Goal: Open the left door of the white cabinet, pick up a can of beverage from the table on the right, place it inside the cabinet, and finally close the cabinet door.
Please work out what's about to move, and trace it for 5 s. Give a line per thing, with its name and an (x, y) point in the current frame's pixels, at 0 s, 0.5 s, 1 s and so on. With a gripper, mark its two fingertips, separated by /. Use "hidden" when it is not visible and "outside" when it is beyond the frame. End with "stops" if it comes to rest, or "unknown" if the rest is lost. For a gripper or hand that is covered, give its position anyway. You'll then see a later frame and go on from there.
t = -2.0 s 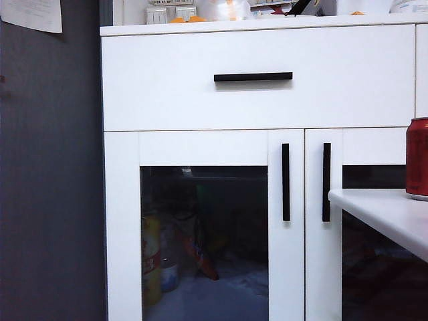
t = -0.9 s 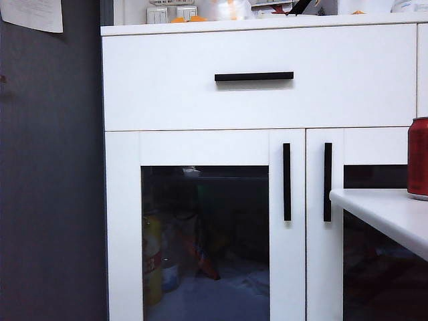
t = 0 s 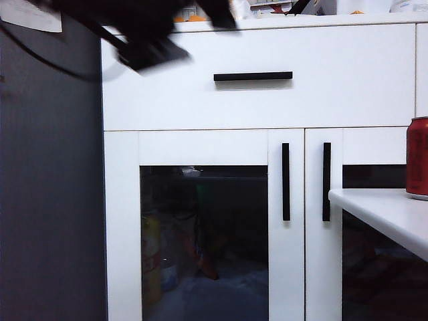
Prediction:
robot's left gripper: (193, 55)/(239, 30) (257, 116)/(304, 101) (273, 151)/(321, 142) (262, 157)/(305, 152) (281, 158)/(311, 153) (278, 158)/(293, 155) (272, 169)/(298, 166) (280, 164)/(305, 160) (282, 165)/(285, 164) (290, 165)/(294, 164) (291, 165)/(294, 165)

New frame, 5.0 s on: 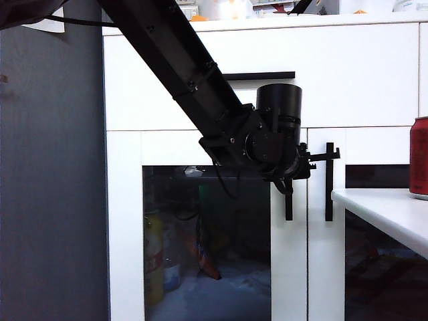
white cabinet door with glass panel: (205, 227) (205, 227) (206, 227) (205, 228) (201, 229) (197, 229) (194, 229) stops
robot's left gripper: (291, 165)/(294, 165) (291, 165)/(294, 164) (288, 164)/(291, 164) (286, 168)/(290, 167) (264, 170)/(267, 170) (257, 166)/(262, 166) (241, 165)/(245, 165) (241, 169)/(245, 169) (241, 168)/(245, 168) (212, 165)/(268, 166) (229, 98)/(299, 51)
robot's right gripper: outside outside outside outside outside (324, 92)/(325, 92) (288, 124)/(288, 125) (265, 159)/(266, 159) (265, 159)/(265, 159) (266, 159)/(266, 160) (261, 158)/(262, 159)

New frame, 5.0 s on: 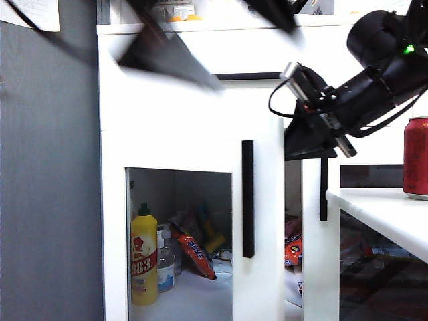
white cabinet door with glass panel: (192, 229) (113, 225) (70, 225) (56, 226) (57, 225) (56, 223) (59, 221) (57, 222) stops
robot's left gripper: (224, 92)/(294, 42) outside outside outside (189, 17)/outside (208, 115)/(258, 100) (191, 146)/(237, 135) (186, 158)/(231, 147) (188, 163)/(234, 152) (189, 164)/(235, 153) (192, 164)/(237, 152)
robot's right gripper: (260, 158)/(261, 159) (154, 140)/(155, 141) (11, 132)/(13, 133) (220, 31)/(221, 31) outside outside outside (404, 138)/outside (392, 131)/outside (390, 139)/outside (396, 140)/outside

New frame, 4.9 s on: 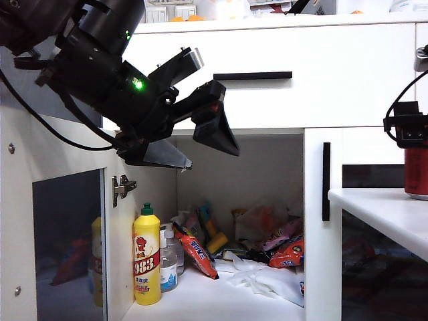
white cabinet door with glass panel: (55, 223) (55, 223) (55, 223) (55, 223) (55, 223) (55, 223) (55, 223) (55, 223) (55, 223) (46, 229) (35, 230)
red beverage can: (422, 159) (422, 159) (394, 137) (333, 111) (281, 124) (251, 178) (243, 194) (235, 189) (256, 214) (241, 219) (218, 217)
robot's left gripper: (192, 164)/(236, 152) (190, 155)/(235, 141) (182, 135)/(225, 117) (159, 82)/(201, 58) (96, 18)/outside (62, 19)/outside (58, 24)/outside (57, 36)/(97, 9) (56, 56)/(97, 31) (53, 65)/(98, 50) (39, 75)/(87, 61)
robot's right gripper: (397, 140)/outside (396, 140)/outside (381, 105)/(425, 105) (305, 81)/(344, 85) (253, 95)/(286, 101) (224, 161)/(254, 163) (220, 181)/(250, 181) (212, 174)/(240, 174) (241, 196)/(268, 194) (225, 202)/(251, 200) (201, 201)/(225, 201)

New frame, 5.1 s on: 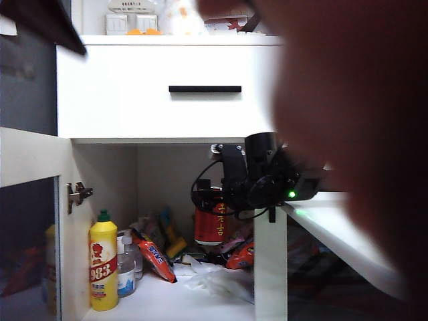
white cabinet door with glass panel: (32, 231) (19, 229) (21, 228) (34, 225) (37, 225) stops
red beverage can: (211, 217) (190, 212) (117, 186) (134, 203) (150, 221) (195, 214) (176, 222) (158, 217) (164, 216) (164, 209) (170, 210)
robot's left gripper: (35, 73)/(83, 57) (18, 60)/(68, 42) outside/(8, 9) outside/(7, 21) outside outside stops
robot's right gripper: (194, 199)/(218, 199) (165, 190)/(191, 192) (81, 148)/(111, 153) (119, 187)/(149, 189) (130, 197)/(158, 198) (179, 196)/(206, 199) (158, 206)/(185, 204) (140, 201)/(168, 199) (153, 202)/(180, 198) (142, 193)/(169, 190) (154, 196)/(181, 194)

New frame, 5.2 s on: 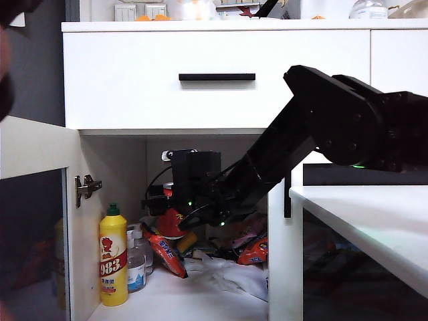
red beverage can: (173, 211) (177, 238) (182, 265) (185, 281) stops
robot's left gripper: outside outside outside outside outside outside outside outside outside outside (27, 135)/(28, 135)
robot's right gripper: (154, 196)/(181, 193) (164, 194)/(190, 193) (165, 179)/(198, 179) (155, 174)/(188, 178) (82, 181)/(122, 189) (91, 227)/(138, 235) (100, 84)/(149, 101) outside outside stops

